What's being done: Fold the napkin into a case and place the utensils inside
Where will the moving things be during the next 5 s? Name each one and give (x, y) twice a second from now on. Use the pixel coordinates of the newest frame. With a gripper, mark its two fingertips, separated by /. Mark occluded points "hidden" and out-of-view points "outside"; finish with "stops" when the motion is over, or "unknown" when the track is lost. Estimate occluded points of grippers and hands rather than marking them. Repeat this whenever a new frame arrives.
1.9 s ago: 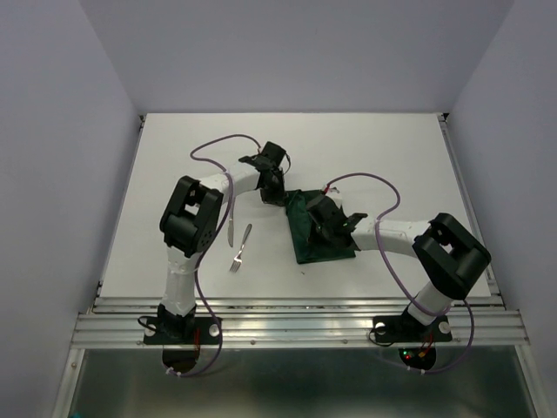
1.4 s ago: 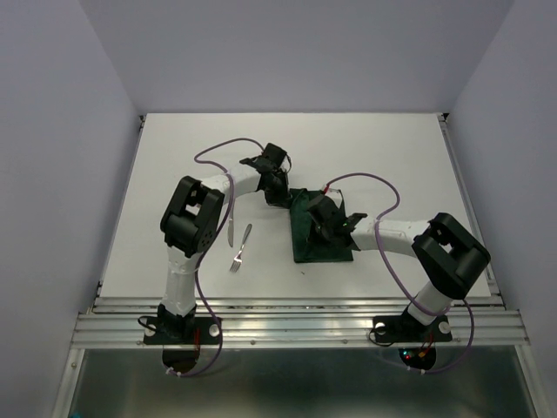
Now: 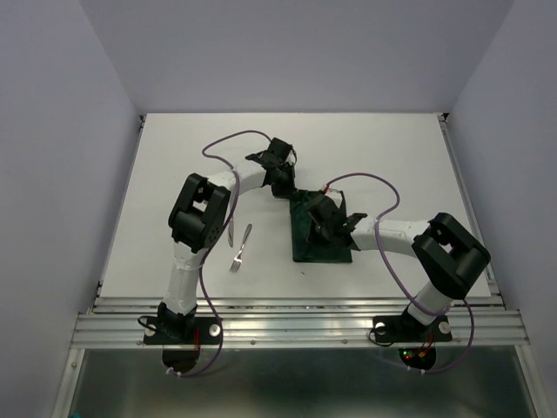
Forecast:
dark green napkin: (319, 226) (320, 227) (320, 228) (324, 228) (325, 228) (325, 228) (325, 228) (326, 228) (326, 229) (311, 234) (306, 234)
robot's left gripper: (297, 199)/(297, 199) (301, 197)/(301, 197) (306, 196)/(306, 196) stops
robot's right gripper: (308, 237)/(308, 237) (308, 237)/(308, 237) (308, 238)/(308, 238) (310, 234)/(330, 238) (356, 208)/(373, 216) (346, 200)/(357, 205) (339, 199)/(350, 203) (342, 199)/(349, 201) (345, 201)/(345, 201) (340, 211)/(340, 211) (331, 210)/(334, 210)

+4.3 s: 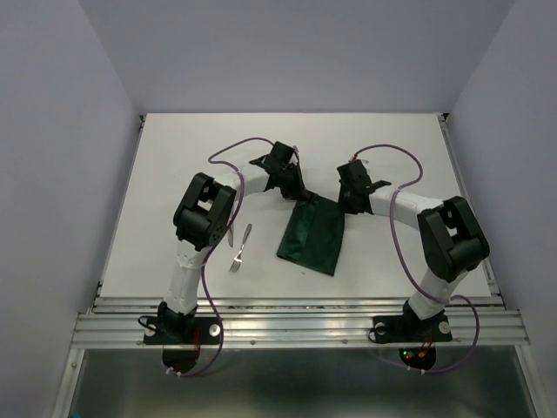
robot's left gripper: (308, 198)/(308, 198) (308, 199)/(308, 199) (307, 200)/(307, 200) (307, 200)/(307, 200) (307, 200)/(307, 200) (307, 200)/(307, 200) (307, 202)/(307, 202) (309, 201)/(309, 201) (313, 200)/(313, 200) (317, 199)/(317, 199) (321, 193)/(321, 193)
robot's right gripper: (343, 209)/(343, 209) (333, 213)/(333, 213) (334, 216)/(353, 219) (334, 223)/(344, 228) (336, 221)/(337, 222) (340, 219)/(342, 220) (342, 218)/(348, 220) stops

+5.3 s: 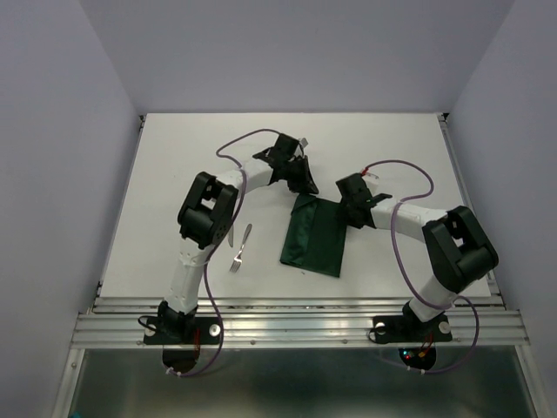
robot's left gripper: (318, 192)/(318, 192) (305, 195)/(305, 195) (306, 202)/(306, 202) (311, 203)/(311, 203) stops
robot's right gripper: (340, 217)/(349, 220) (341, 218)/(350, 221) (341, 218)/(350, 222) (341, 218)/(350, 222) (341, 218)/(351, 222) (345, 216)/(355, 220) (343, 214)/(352, 217) (343, 212)/(343, 212) (339, 207)/(339, 207) (325, 202)/(325, 202) (318, 202)/(318, 202)

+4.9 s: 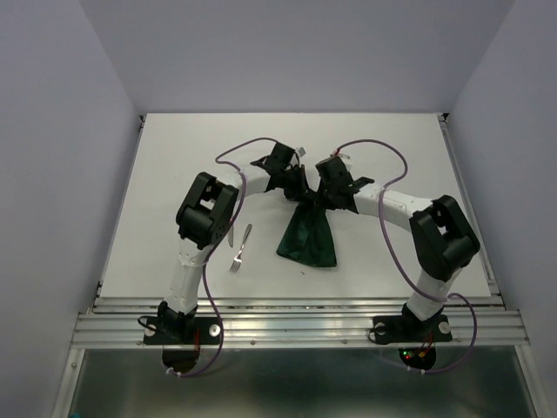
dark green napkin: (309, 231) (305, 229) (303, 228) (302, 228) (303, 227) (305, 228) (312, 229) (316, 230) stops
robot's left gripper: (313, 201)/(313, 201) (313, 201)/(313, 201) (310, 200)/(310, 200) (299, 195)/(299, 195) (289, 213)/(289, 213) (290, 216)/(290, 216) (301, 233)/(301, 233) (301, 220)/(301, 220) (299, 247)/(299, 247) (299, 241)/(299, 241) (305, 258)/(305, 258)

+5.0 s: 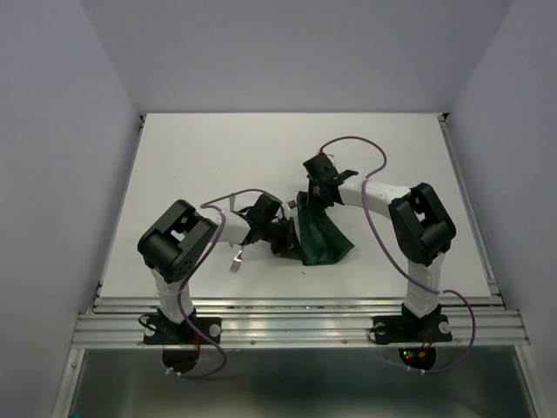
dark green napkin: (320, 231) (319, 231) (319, 231) (319, 231) (319, 231) (315, 230) (309, 228) stops
robot's left gripper: (305, 258)/(305, 258) (303, 232)/(303, 232) (295, 199)/(295, 199) (299, 200)/(299, 200) (300, 202)/(300, 202) (300, 202)/(300, 202) (300, 202)/(300, 202) (294, 202)/(294, 202) (280, 218)/(280, 218) (282, 225)/(282, 225) (281, 225)/(281, 225)
robot's right gripper: (313, 204)/(313, 204) (313, 204)/(313, 204) (313, 205)/(313, 205) (312, 205)/(312, 205) (312, 204)/(312, 204) (308, 199)/(308, 199) (305, 201)/(305, 201) (305, 201)/(305, 201) (298, 197)/(307, 200) stops

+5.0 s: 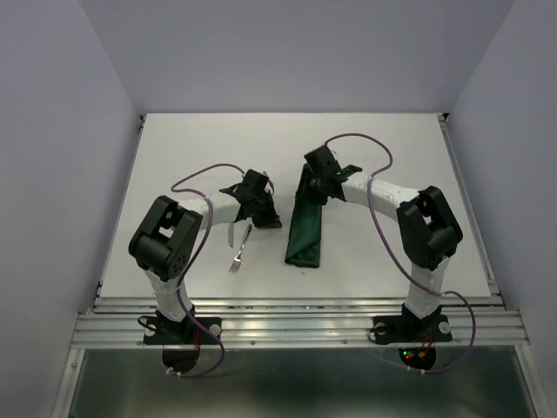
dark green napkin: (305, 229) (305, 229) (310, 230) (322, 232) stops
robot's left gripper: (281, 225)/(281, 225) (281, 224)/(281, 224) (293, 245)/(293, 245) (309, 251)/(309, 251) (307, 254)/(307, 254) (311, 254)/(311, 254) (319, 254)/(319, 254) (322, 259)/(322, 259) (318, 262)/(318, 262) (321, 264)/(321, 264) (314, 263)/(314, 263)
robot's right gripper: (297, 196)/(308, 200) (314, 210)/(324, 213) (327, 246)/(337, 248) (335, 235)/(347, 237) (350, 232)/(356, 233) (351, 243)/(352, 243) (340, 247)/(341, 247) (338, 247)/(340, 247) (345, 247)/(350, 248) (345, 252)/(349, 252) (349, 243)/(355, 244)

